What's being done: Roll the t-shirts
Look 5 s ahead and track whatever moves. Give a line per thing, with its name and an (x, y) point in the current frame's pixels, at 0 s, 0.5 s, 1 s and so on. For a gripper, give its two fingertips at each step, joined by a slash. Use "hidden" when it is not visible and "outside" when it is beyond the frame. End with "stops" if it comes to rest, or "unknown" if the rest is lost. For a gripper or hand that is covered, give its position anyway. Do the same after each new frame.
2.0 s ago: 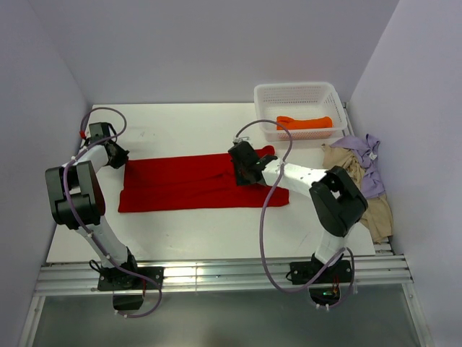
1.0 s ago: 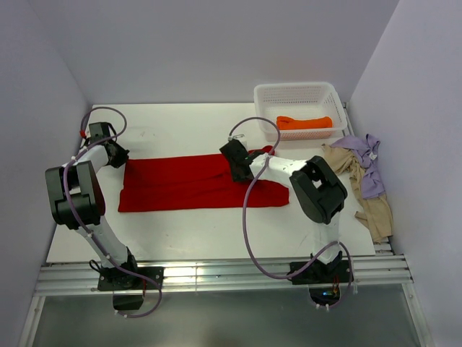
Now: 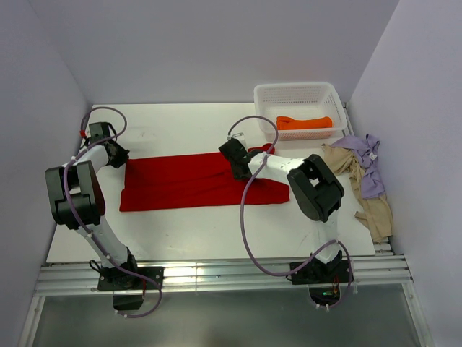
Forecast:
robot's left gripper: (127, 160)/(127, 160) (127, 160)/(127, 160) (127, 160)/(127, 160) (127, 160)/(127, 160) (126, 160)/(126, 160) (125, 160)/(125, 160) (125, 160)/(125, 160) (118, 165)/(126, 155) (159, 155)/(171, 145) (210, 172)/(221, 166) (232, 188)/(242, 184)
robot's right gripper: (242, 174)/(245, 174) (243, 169)/(243, 169) (243, 172)/(243, 172) (240, 182)/(240, 182) (232, 181)/(239, 180) (266, 164)/(272, 165) (267, 180)/(273, 182) (265, 177)/(271, 179) (266, 183)/(270, 184) (264, 184)/(268, 185) (269, 180)/(274, 182)

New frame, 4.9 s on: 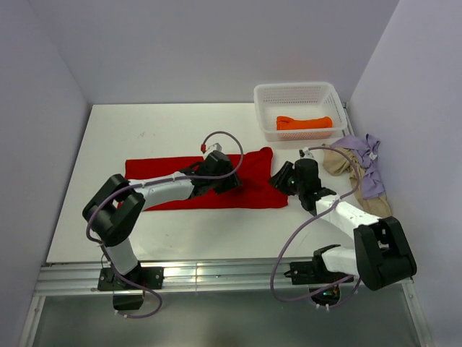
robot's left gripper: (232, 187)/(242, 183) (238, 189)/(249, 183) (241, 195)/(251, 188) (241, 190)/(250, 183) (236, 187)/(245, 181) (240, 176)/(240, 176) stops
robot's right gripper: (269, 180)/(274, 182) (266, 181)/(270, 183) (264, 181)/(267, 183) (264, 182)/(267, 184) (263, 182)/(267, 184) (263, 182)/(267, 184) (263, 181)/(268, 184) (261, 181)/(268, 185) (262, 187)/(267, 192) stops

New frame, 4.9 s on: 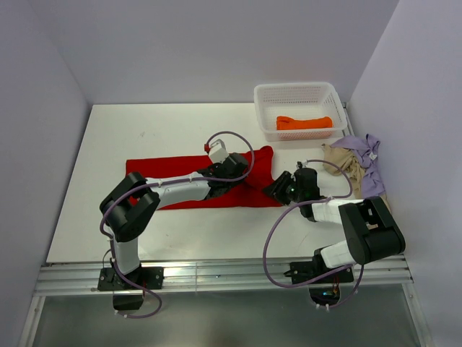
robot's left gripper: (242, 174)/(242, 174) (242, 174)/(242, 174) (239, 180)/(239, 180) (244, 187)/(244, 187) (238, 197)/(244, 194) (226, 180)/(233, 176) (189, 176)/(194, 171) (165, 176)/(170, 171) (159, 179)/(163, 175) (159, 175)/(163, 172) (160, 172)/(164, 169)
robot's right gripper: (263, 189)/(266, 192) (264, 190)/(264, 190) (267, 192)/(267, 192) (269, 193)/(269, 193) (272, 193)/(272, 193) (272, 194)/(274, 196) (280, 169)/(286, 174) (273, 162)/(279, 166) (266, 148)/(273, 152) (278, 160)/(278, 160) (288, 178)/(288, 178)

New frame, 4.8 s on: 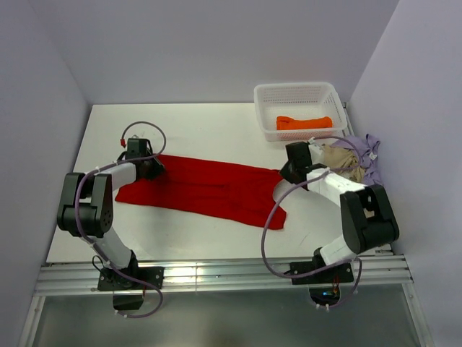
robot's left gripper: (160, 173)/(164, 169) (161, 169)/(166, 166) (160, 161)/(164, 158) stops
robot's right gripper: (285, 174)/(285, 174) (291, 172)/(299, 183) (297, 170)/(300, 175) (280, 171)/(288, 178) (272, 163)/(279, 171) (274, 172)/(275, 173) (287, 166)/(288, 168) (293, 165)/(296, 170) (286, 181)/(286, 182) (276, 178)/(277, 180) (275, 174)/(277, 177)

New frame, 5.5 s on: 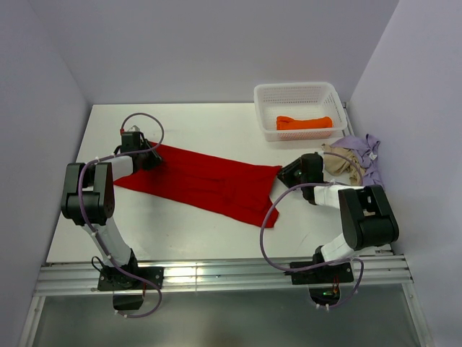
robot's left gripper: (159, 163)/(163, 160) (159, 163)/(163, 160) (159, 163)/(163, 160) (160, 163)/(163, 160) (159, 163)/(163, 160) (159, 163)/(163, 160) (159, 163)/(163, 160) (159, 163)/(163, 160) (159, 163)/(163, 160) (157, 165)/(162, 161) (158, 148)/(162, 145)
robot's right gripper: (276, 171)/(278, 175) (270, 174)/(271, 176) (282, 170)/(282, 170) (285, 162)/(290, 165) (282, 174)/(282, 174) (278, 163)/(284, 167) (274, 156)/(277, 157) (282, 162)/(282, 162) (283, 161)/(289, 165) (266, 168)/(266, 168) (248, 194)/(248, 194)

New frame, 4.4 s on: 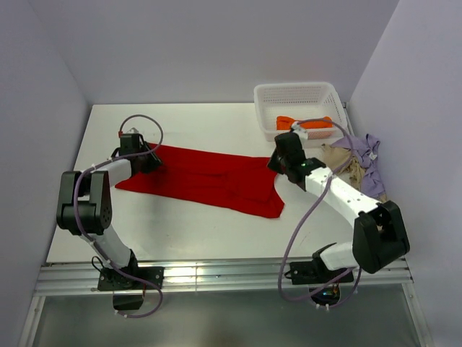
red t-shirt: (201, 178) (202, 178) (202, 178) (201, 178) (197, 177) (189, 163) (183, 154) (181, 156) stops
robot's left gripper: (158, 166)/(163, 162) (158, 148)/(162, 144) (161, 152)/(165, 149) (155, 155)/(157, 153) (138, 178)/(140, 174) (140, 196)/(142, 192) (155, 202)/(158, 198) (133, 183)/(142, 173) (119, 170)/(126, 160) (125, 157)/(125, 157) (125, 167)/(125, 167)
robot's right gripper: (271, 162)/(271, 162) (248, 191)/(248, 191) (245, 198)/(245, 198) (246, 204)/(246, 204) (241, 191)/(241, 191) (227, 161)/(227, 161) (221, 148)/(221, 148) (228, 148)/(228, 148) (228, 149)/(228, 149) (228, 148)/(228, 148) (232, 146)/(232, 146)

